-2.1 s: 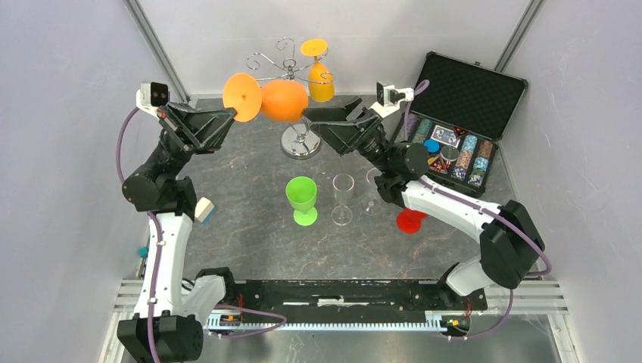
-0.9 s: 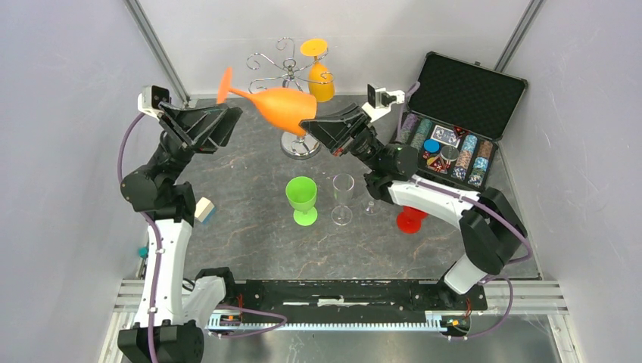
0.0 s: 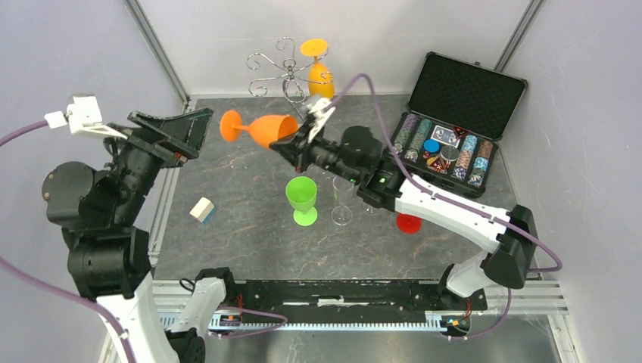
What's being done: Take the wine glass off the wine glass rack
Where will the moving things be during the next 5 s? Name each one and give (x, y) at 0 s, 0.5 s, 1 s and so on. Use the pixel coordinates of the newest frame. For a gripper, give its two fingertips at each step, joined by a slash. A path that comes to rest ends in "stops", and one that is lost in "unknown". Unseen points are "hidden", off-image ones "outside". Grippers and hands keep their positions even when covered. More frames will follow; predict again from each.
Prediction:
orange wine glass: (263, 129) hidden hidden (268, 214) stops
robot's left gripper: (186, 115)/(208, 105) (166, 129)/(195, 112) (176, 128)/(204, 111) (179, 128)/(206, 111) (179, 128)/(206, 111) (178, 129)/(205, 112) (187, 128)/(213, 113) (197, 126)/(222, 112) (220, 111)/(238, 99) (286, 76)/(299, 59) (311, 62)/(322, 42)
robot's right gripper: (271, 143)/(271, 143) (266, 218)/(266, 218) (273, 221)/(273, 221) (266, 219)/(267, 215) (261, 228)/(264, 206) (267, 180)/(280, 152) (346, 77)/(366, 73) (336, 55)/(342, 58) (334, 43)/(338, 47) (357, 75)/(364, 79) (390, 109)/(401, 111)

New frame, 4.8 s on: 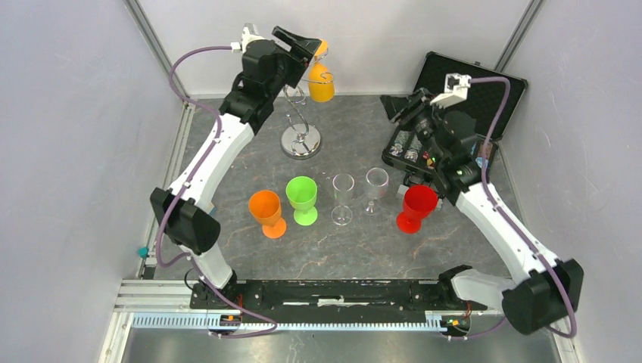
yellow wine glass: (319, 73) (319, 73) (319, 73) (319, 73) (320, 72) (319, 67) (318, 66) (316, 67) (313, 69) (309, 65) (306, 56)
robot's left gripper: (308, 62)/(318, 42) (313, 59)/(325, 40) (313, 60)/(325, 44) (306, 59)/(317, 46) (310, 50)/(314, 45) (314, 49)/(314, 49) (318, 45)/(318, 45) (319, 43)/(319, 43) (316, 49)/(316, 49) (304, 45)/(304, 45) (303, 31)/(303, 31)
robot's right gripper: (384, 95)/(393, 98) (397, 140)/(408, 142) (394, 158)/(405, 161) (394, 163)/(405, 165) (395, 164)/(405, 167) stops

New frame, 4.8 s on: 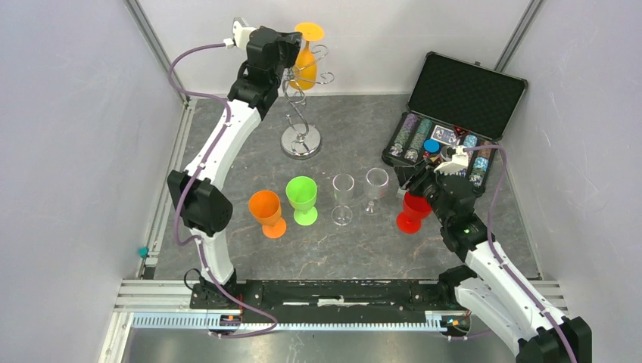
yellow wine glass: (305, 59) (308, 53) (322, 48) (336, 45) (350, 49) (363, 69) (364, 79) (355, 74) (346, 71) (349, 78) (352, 80)
robot's left gripper: (300, 34)/(300, 34) (304, 31)/(304, 31) (317, 27)/(317, 27) (330, 25)/(330, 25) (339, 28)/(339, 28) (348, 38)/(348, 38) (335, 50)/(335, 50) (321, 47)/(321, 47) stops
robot's right gripper: (397, 167)/(407, 169) (397, 168)/(407, 170) (395, 168)/(410, 172) (393, 163)/(413, 167) (391, 150)/(408, 149) (386, 136)/(396, 136) (382, 127)/(387, 123) (377, 114)/(378, 102) (366, 111)/(364, 102) (366, 113)/(365, 106) (363, 110)/(361, 106)

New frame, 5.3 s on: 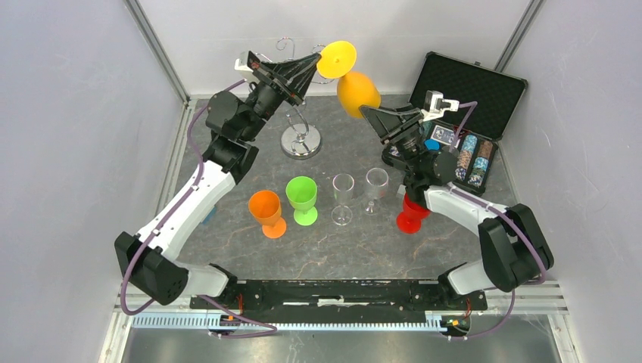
yellow wine glass: (352, 82) (357, 88) (394, 82) (452, 142) (475, 193) hidden (451, 221) (446, 218) stops
robot's left gripper: (321, 55)/(321, 55) (315, 56)/(313, 53) (321, 94)/(308, 73) (281, 123)/(295, 112) (255, 140)/(278, 133) (254, 143)/(278, 137) (252, 148)/(276, 141) (248, 147)/(273, 141) (238, 146)/(264, 140) (193, 151)/(223, 143) (134, 187)/(164, 170)
robot's right gripper: (361, 106)/(359, 103) (366, 110)/(366, 110) (392, 107)/(392, 107) (459, 137)/(459, 137) (465, 201)/(465, 201) (448, 221)/(448, 221) (443, 232)/(443, 232) (438, 228)/(453, 225) (440, 201)/(460, 199) (471, 158)/(509, 162) (514, 163)/(556, 176)

